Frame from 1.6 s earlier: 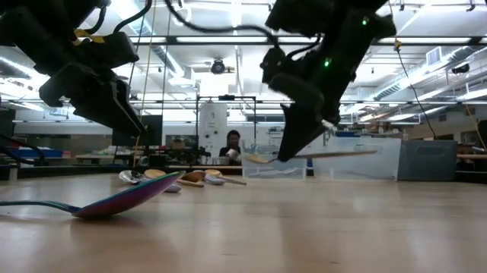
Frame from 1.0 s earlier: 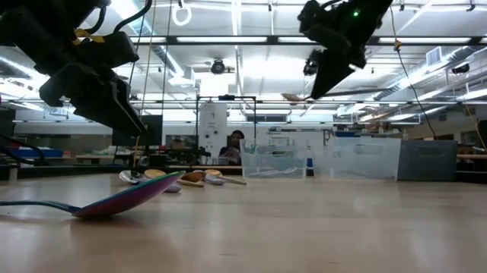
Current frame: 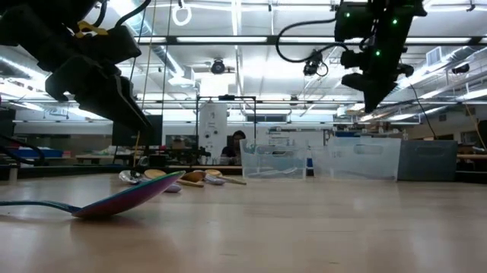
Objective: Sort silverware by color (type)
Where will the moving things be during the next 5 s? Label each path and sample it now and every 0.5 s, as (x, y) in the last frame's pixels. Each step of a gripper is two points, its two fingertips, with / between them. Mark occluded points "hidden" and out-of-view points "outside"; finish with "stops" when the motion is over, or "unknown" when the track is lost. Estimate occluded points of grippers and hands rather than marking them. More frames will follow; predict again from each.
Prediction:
light wooden spoon: (380, 105) (390, 118) (400, 132) (414, 140) hidden hidden hidden hidden hidden hidden hidden
robot's left gripper: (150, 127)/(146, 128) (150, 127)/(145, 128) (150, 127)/(145, 128) (150, 127)/(145, 128) (150, 126)/(146, 127) (152, 125)/(150, 126) (148, 128)/(150, 124) (153, 129)/(152, 127) (163, 133)/(161, 133) (177, 134)/(177, 134) (200, 137)/(202, 138)
robot's right gripper: (369, 111)/(369, 111) (384, 120)/(384, 120) (393, 135)/(393, 135) (396, 150)/(396, 149) (390, 150)/(394, 147) (377, 134)/(381, 131) (364, 120)/(369, 121) (320, 98)/(322, 101) (305, 113)/(307, 115) (293, 104)/(295, 107) (291, 100)/(294, 102)

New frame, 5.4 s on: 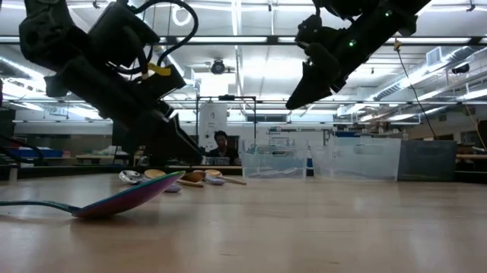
brown wooden spoon: (186, 177) (186, 177) (187, 177) (195, 159) (213, 106) (233, 56) (244, 36) (251, 28) (257, 20) (257, 27) (261, 46)
robot's left gripper: (201, 154)/(202, 159) (203, 171)/(202, 180) (197, 177)/(197, 182) (206, 162)/(205, 163) (223, 82)/(223, 82) (238, 13)/(238, 12) outside outside outside outside (254, 10)/(256, 5)
robot's right gripper: (289, 107)/(292, 108) (286, 106)/(289, 108) (286, 106)/(289, 107) (287, 105)/(289, 106) (276, 91)/(278, 92) (269, 78)/(267, 77) (251, 31)/(249, 30) (248, 28)/(247, 26) (249, 38)/(250, 35) (250, 42)/(250, 41) (254, 56)/(254, 56)

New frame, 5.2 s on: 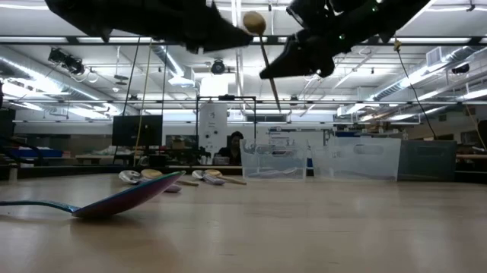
brown wooden spoon: (264, 56) (281, 86) (304, 89) (345, 106) (379, 120) (395, 132) hidden hidden hidden hidden hidden
robot's left gripper: (248, 42)/(253, 38) (215, 102)/(219, 107) (205, 115)/(209, 120) (205, 115)/(209, 120) (205, 116)/(209, 120) (204, 116)/(208, 120) (202, 119)/(206, 123) (195, 134)/(197, 138) (176, 156)/(172, 158) (156, 167)/(143, 169) (146, 184)/(129, 187)
robot's right gripper: (262, 74)/(262, 74) (285, 109)/(285, 108) (305, 106)/(305, 106) (347, 115)/(348, 115) (381, 128)/(382, 128) (404, 139)/(405, 138) (412, 152)/(414, 150) (407, 152)/(413, 148) (371, 119)/(377, 118) (345, 103)/(349, 104) (325, 92)/(327, 94)

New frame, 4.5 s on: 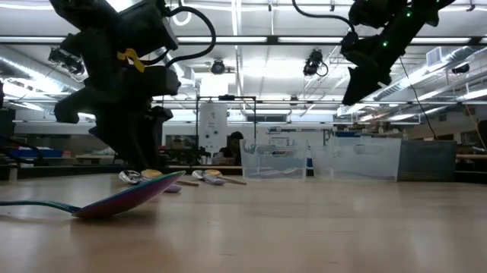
metal spoon with lilac handle: (151, 183) (149, 183) (159, 182) (179, 170) (208, 143) (238, 113) (255, 72) (258, 52) (258, 49) (257, 55) (269, 80)
robot's left gripper: (156, 167)/(143, 169) (146, 184)/(129, 187) (137, 194)/(133, 195) (158, 174)/(157, 174) (200, 145)/(199, 146) (226, 123)/(226, 123) (248, 84)/(248, 84) (253, 63)/(254, 63) (254, 61)/(254, 61) (249, 65)/(252, 66) (229, 71)/(236, 72)
robot's right gripper: (345, 103)/(349, 104) (325, 92)/(327, 94) (317, 90)/(318, 93) (312, 88)/(313, 92) (300, 104)/(301, 107) (285, 97)/(287, 99) (276, 80)/(276, 81) (260, 46)/(261, 48) (257, 42)/(258, 42) (257, 46)/(257, 46) (266, 75)/(266, 75)

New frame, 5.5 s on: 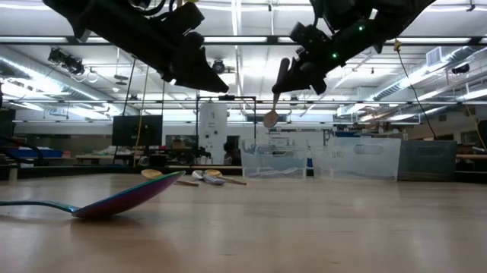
metal spoon with lilac handle: (278, 93) (289, 130) (291, 139) (293, 149) (286, 162) (280, 170) stops
tan wooden spoon: (168, 179) (168, 179) (168, 179) (168, 179) (168, 179) (168, 179) (168, 179) (168, 179) (164, 179) (153, 180) (162, 175)
robot's left gripper: (220, 90)/(227, 90) (219, 91)/(227, 90) (218, 93)/(225, 92) (207, 116)/(213, 114) (182, 140)/(185, 142) (169, 154)/(167, 159) (171, 159)/(161, 164) (168, 173)/(156, 176) (165, 179)/(151, 182) (147, 183)/(143, 183) (156, 177)/(155, 177)
robot's right gripper: (273, 89)/(274, 88) (284, 124)/(284, 122) (291, 136)/(290, 132) (292, 140)/(291, 131) (279, 114)/(282, 109) (276, 105)/(280, 99) (275, 100)/(277, 101) (275, 92)/(277, 95) (273, 103)/(275, 106) (273, 103)/(275, 105) (277, 109)/(278, 109)

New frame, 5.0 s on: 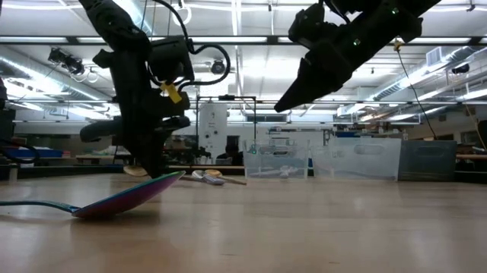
tan wooden spoon: (162, 175) (193, 147) (203, 135) (212, 123) (218, 117) (229, 109) (239, 106) (244, 101) (247, 99) (256, 107) (266, 119)
robot's left gripper: (156, 177)/(155, 177) (187, 151)/(187, 151) (220, 124)/(219, 124) (216, 117)/(215, 118) (214, 117)/(214, 118) (227, 110)/(227, 111) (239, 102)/(238, 103) (241, 97)/(240, 98) (242, 94)/(242, 95) (245, 84)/(245, 95) (243, 97)/(243, 106)
robot's right gripper: (277, 109)/(278, 109) (278, 106)/(280, 105) (276, 105)/(277, 103) (274, 105)/(276, 109) (268, 98)/(273, 111) (255, 90)/(261, 102) (255, 93)/(262, 104) (257, 98)/(262, 104) (259, 102)/(260, 103) (265, 110)/(266, 111) (285, 120)/(285, 120)

